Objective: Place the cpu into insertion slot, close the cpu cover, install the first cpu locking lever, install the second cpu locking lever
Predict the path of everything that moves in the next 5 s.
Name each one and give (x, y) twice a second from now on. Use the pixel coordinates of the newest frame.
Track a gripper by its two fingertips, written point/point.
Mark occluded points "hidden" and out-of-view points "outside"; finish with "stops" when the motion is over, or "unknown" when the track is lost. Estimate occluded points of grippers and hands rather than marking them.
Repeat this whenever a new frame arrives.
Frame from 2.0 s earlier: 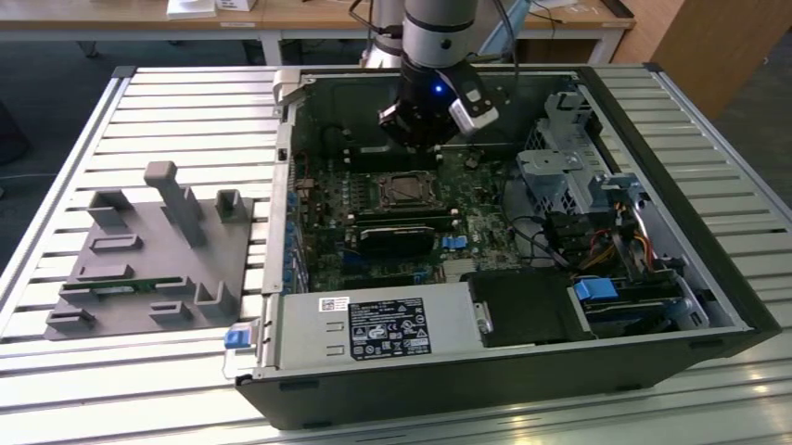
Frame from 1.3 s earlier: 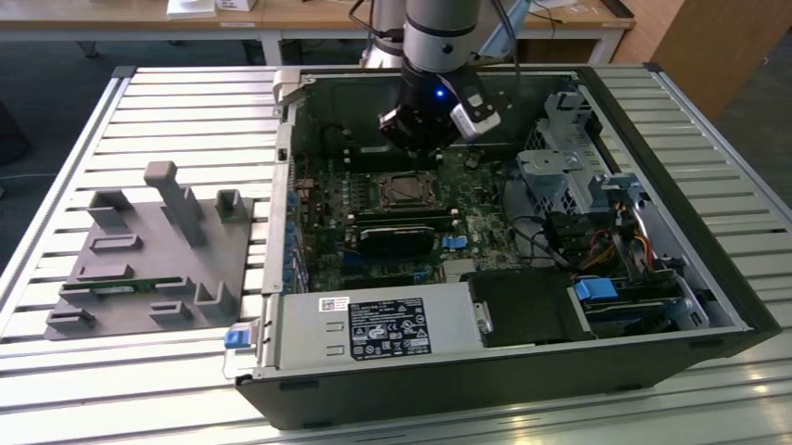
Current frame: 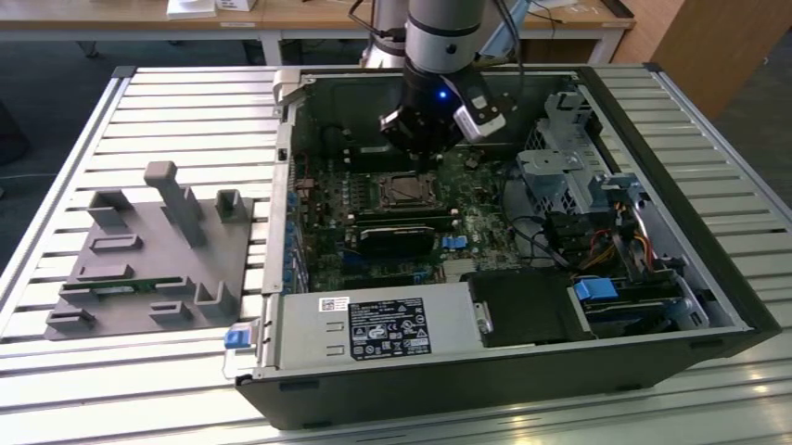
gripper: (420, 177)/(419, 177) (421, 180)/(420, 180) (422, 186)/(422, 186) (423, 190)/(422, 190) (422, 191)/(422, 191) (423, 196)/(423, 196) (422, 200)/(422, 200) (415, 203)/(414, 203) (414, 202)/(414, 202) (413, 200)/(412, 200) (405, 201)/(405, 201)

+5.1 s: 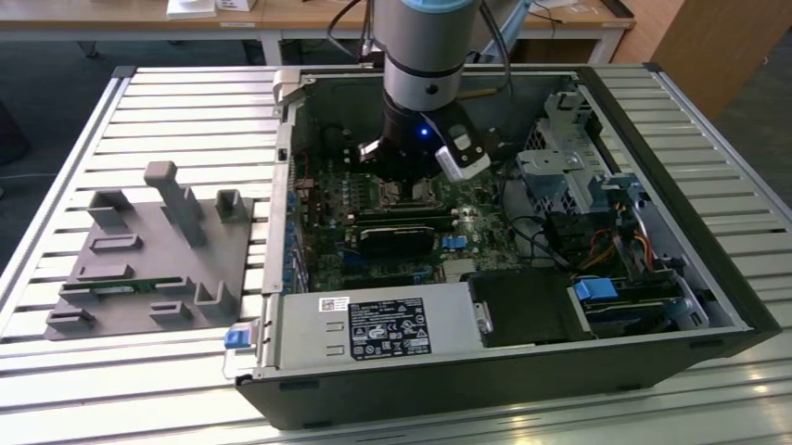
gripper: (403, 201)/(403, 202) (399, 205)/(398, 205) (397, 208)/(397, 208) (396, 209)/(396, 209) (393, 210)/(392, 210) (391, 212)/(390, 212) (389, 213)/(389, 213) stops

